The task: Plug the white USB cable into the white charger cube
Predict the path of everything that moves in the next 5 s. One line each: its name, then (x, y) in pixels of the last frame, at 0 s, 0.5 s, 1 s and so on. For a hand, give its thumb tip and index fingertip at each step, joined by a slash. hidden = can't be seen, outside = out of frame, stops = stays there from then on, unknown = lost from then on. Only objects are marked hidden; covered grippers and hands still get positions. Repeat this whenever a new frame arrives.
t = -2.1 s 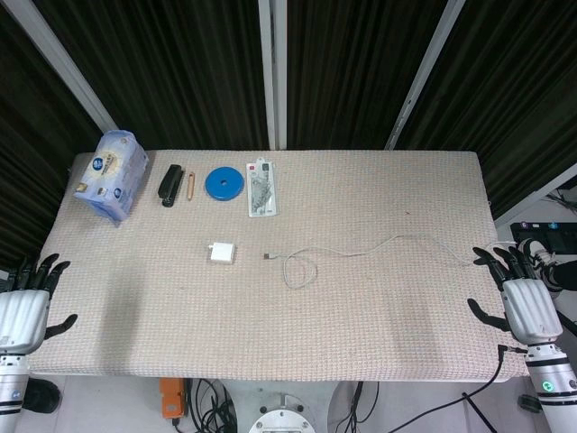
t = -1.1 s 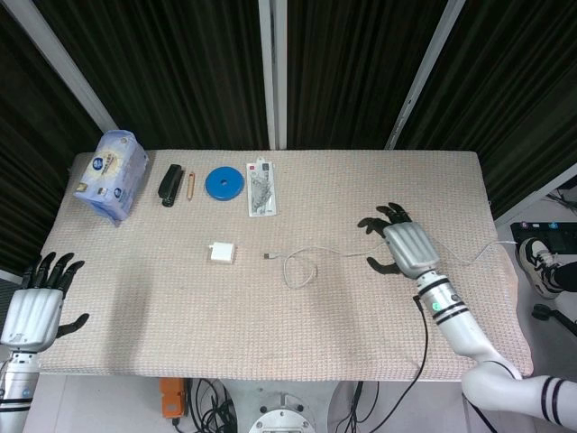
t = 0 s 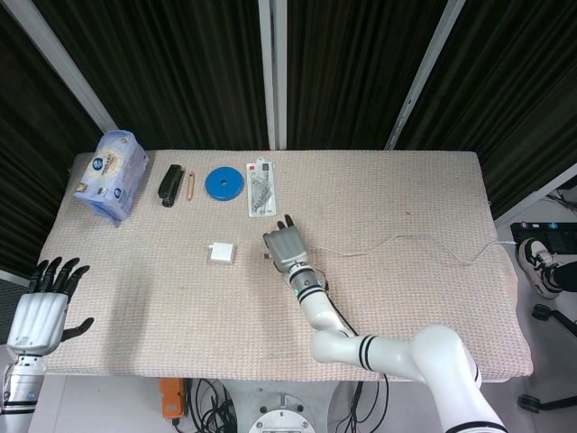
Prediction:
white charger cube: (222, 253) (222, 253) (222, 253) (222, 253) (222, 253) (222, 253) (222, 253) (223, 252) (225, 251) (227, 245) (236, 238)
white USB cable: (364, 253) (364, 253) (364, 253) (365, 252) (371, 250) (386, 243) (391, 240) (392, 239) (394, 238) (393, 240) (380, 246)
left robot hand: (93, 319)/(88, 267) (92, 319)/(88, 267) (92, 319)/(88, 267) (97, 315)/(94, 263) (126, 299)/(131, 249) (186, 269)/(196, 232) (210, 266)/(216, 239) (216, 262)/(221, 239) (218, 261)/(223, 239) (223, 256)/(225, 234) (233, 251)/(234, 227)
right robot hand: (274, 260)/(268, 247) (273, 260)/(268, 249) (273, 259)/(270, 249) (276, 258)/(272, 248) (287, 249)/(282, 238) (316, 231)/(310, 219) (326, 228)/(322, 217) (328, 227)/(324, 217) (333, 227)/(329, 218) (335, 234)/(331, 224) (312, 240)/(308, 232)

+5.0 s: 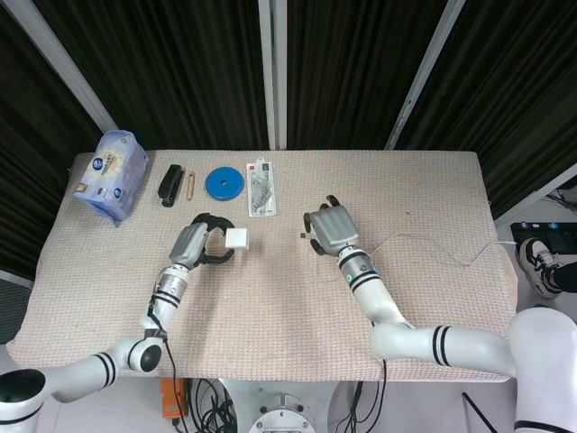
white charger cube: (236, 238) (244, 235) (245, 236) (247, 238) (248, 239) (250, 239) (250, 238) (249, 238) (248, 239) (247, 238) (240, 237)
white USB cable: (380, 246) (369, 251) (365, 252) (363, 253) (362, 253) stops
left robot hand: (233, 251)/(234, 227) (241, 247)/(242, 224) (242, 248)/(243, 224) (244, 250)/(245, 226) (245, 251)/(246, 227) (245, 250)/(247, 227) (245, 249)/(247, 226) (245, 249)/(247, 226) (244, 250)/(246, 228) (243, 249)/(245, 226) (236, 249)/(238, 226)
right robot hand: (312, 240)/(308, 232) (285, 243)/(281, 234) (276, 244)/(273, 235) (272, 244)/(268, 235) (271, 244)/(266, 235) (270, 244)/(265, 235) (269, 243)/(264, 235) (267, 243)/(263, 235) (265, 244)/(262, 236) (267, 247)/(260, 235) (273, 242)/(267, 225)

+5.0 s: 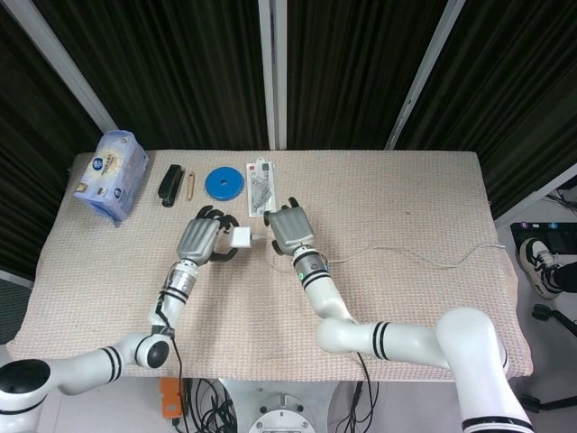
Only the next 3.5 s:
left robot hand: (236, 249)/(238, 226) (237, 249)/(239, 226) (238, 250)/(240, 227) (239, 250)/(242, 228) (236, 251)/(238, 228) (228, 253)/(232, 224) (199, 245)/(200, 210) (123, 260)/(118, 222)
right robot hand: (273, 242)/(267, 225) (270, 243)/(268, 236) (267, 243)/(264, 237) (265, 244)/(261, 237) (270, 246)/(261, 225) (295, 244)/(281, 203) (347, 239)/(338, 190) (424, 263)/(427, 213)

